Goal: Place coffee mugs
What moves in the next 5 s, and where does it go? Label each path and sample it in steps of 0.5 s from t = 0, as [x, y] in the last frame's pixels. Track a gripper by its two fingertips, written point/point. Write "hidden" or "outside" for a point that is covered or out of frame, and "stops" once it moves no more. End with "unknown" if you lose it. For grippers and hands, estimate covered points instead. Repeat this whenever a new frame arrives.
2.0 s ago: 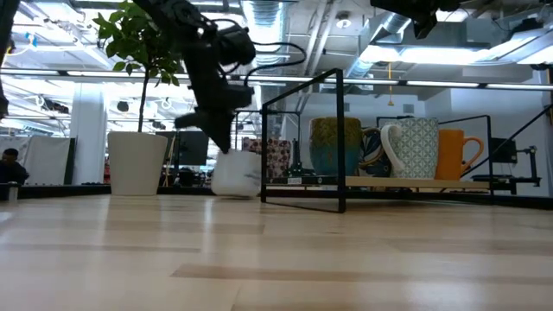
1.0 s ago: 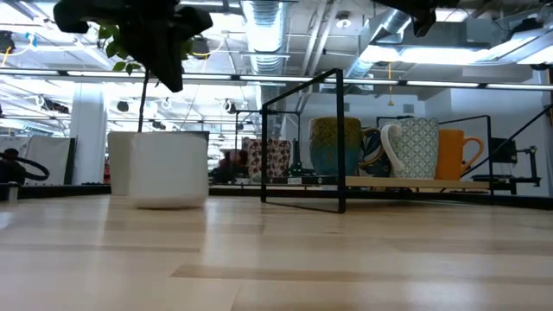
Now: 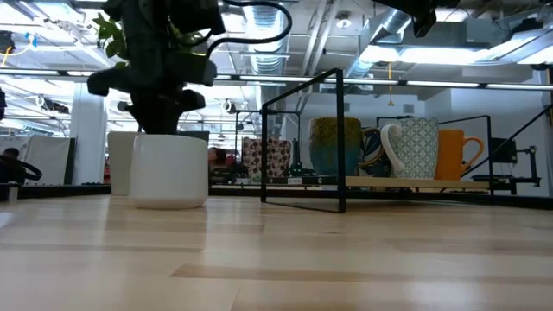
white mug with black lettering: [169, 172] [179, 171] [250, 168] [374, 168] [417, 168] [426, 169] [420, 169] [420, 169] [420, 169] [420, 169] [438, 159]
robot's left gripper: [169, 153]/[169, 153] [184, 177]/[184, 177] [267, 164]/[267, 164] [430, 182]/[430, 182] [457, 146]/[457, 146] [342, 90]/[342, 90] outside outside outside stops
robot's right gripper: outside outside outside outside outside outside outside outside/[396, 9] [435, 62]/[438, 84] [461, 124]/[474, 137] [455, 155]/[470, 164]

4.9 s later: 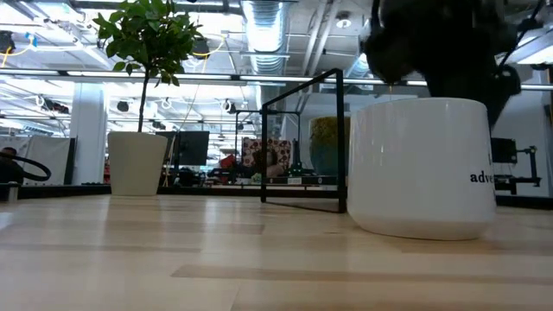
white mug with black lettering: [422, 169] [505, 119] [435, 113] [381, 122] [371, 139] [363, 141] [362, 142] [360, 144] stops
robot's right gripper: [454, 142]/[471, 154] [485, 158]/[486, 159] [474, 100]/[476, 100] [395, 124]/[397, 124] [391, 138]/[394, 138] [377, 137]/[381, 137] [378, 138]/[382, 138] [373, 137]/[384, 137] [381, 94]/[392, 98] [427, 70]/[429, 71] [420, 60]/[420, 60]

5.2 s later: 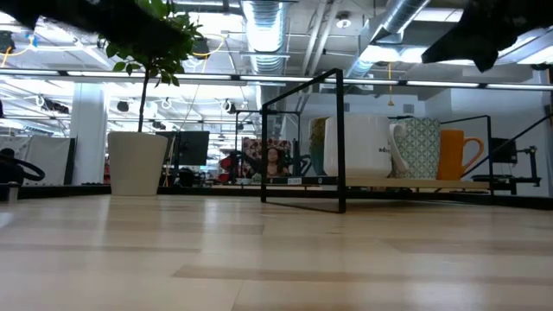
robot's left gripper: [186, 27]/[186, 27] [137, 30]/[137, 30] [131, 56]/[131, 56] [136, 75]/[136, 75] stops
robot's right gripper: [421, 60]/[421, 60] [421, 55]/[421, 55] [425, 61]/[425, 61] [418, 52]/[417, 52] [429, 75]/[428, 75] [446, 85]/[445, 86] [446, 87]/[443, 88] [441, 71]/[439, 72] [441, 76]/[439, 77] stops

